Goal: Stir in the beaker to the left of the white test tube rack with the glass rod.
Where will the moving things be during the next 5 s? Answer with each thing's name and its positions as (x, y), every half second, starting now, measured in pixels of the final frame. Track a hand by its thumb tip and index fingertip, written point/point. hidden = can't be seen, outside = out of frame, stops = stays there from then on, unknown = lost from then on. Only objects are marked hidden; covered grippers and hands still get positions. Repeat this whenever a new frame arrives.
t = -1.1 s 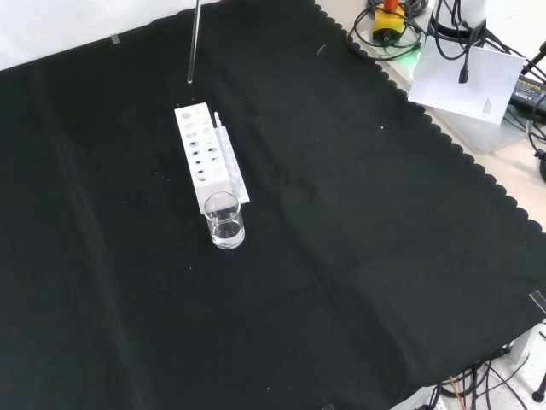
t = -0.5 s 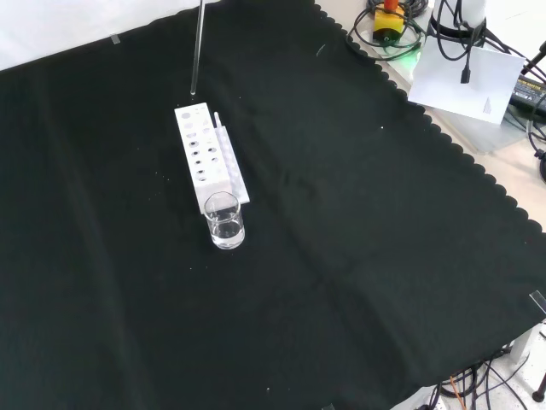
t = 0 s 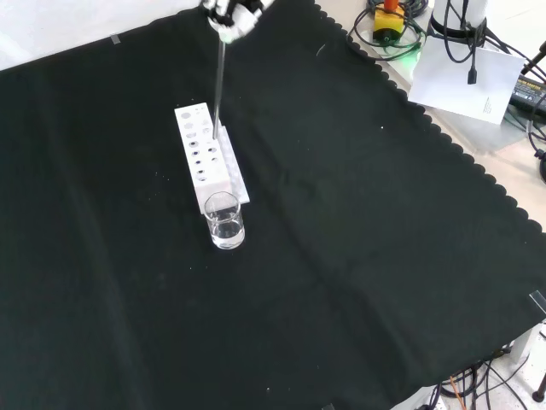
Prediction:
glass rod: (219, 79) (241, 108) (235, 125) (229, 139) (222, 150) (219, 162) (221, 176) (222, 187) (215, 190) (213, 183) (220, 183)
five-fingered robot hand: (224, 38)/(222, 23) (247, 69)/(244, 56) (240, 89)/(237, 76) (232, 106)/(229, 94) (224, 119)/(220, 109) (219, 133)/(215, 124) (222, 149)/(218, 140) (223, 162)/(218, 154) (215, 165)/(210, 157) (212, 158)/(208, 150) (221, 159)/(216, 151)

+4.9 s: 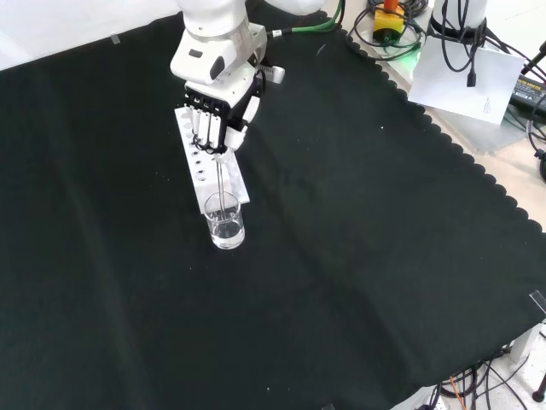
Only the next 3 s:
glass rod: (220, 184) (219, 183) (218, 182) (223, 187) (223, 198) (218, 191) (229, 186)
five-fingered robot hand: (221, 159)/(217, 151) (220, 158)/(216, 150) (219, 157)/(215, 150) (225, 163)/(221, 156) (224, 176)/(220, 169) (219, 168)/(214, 160) (231, 163)/(227, 154)

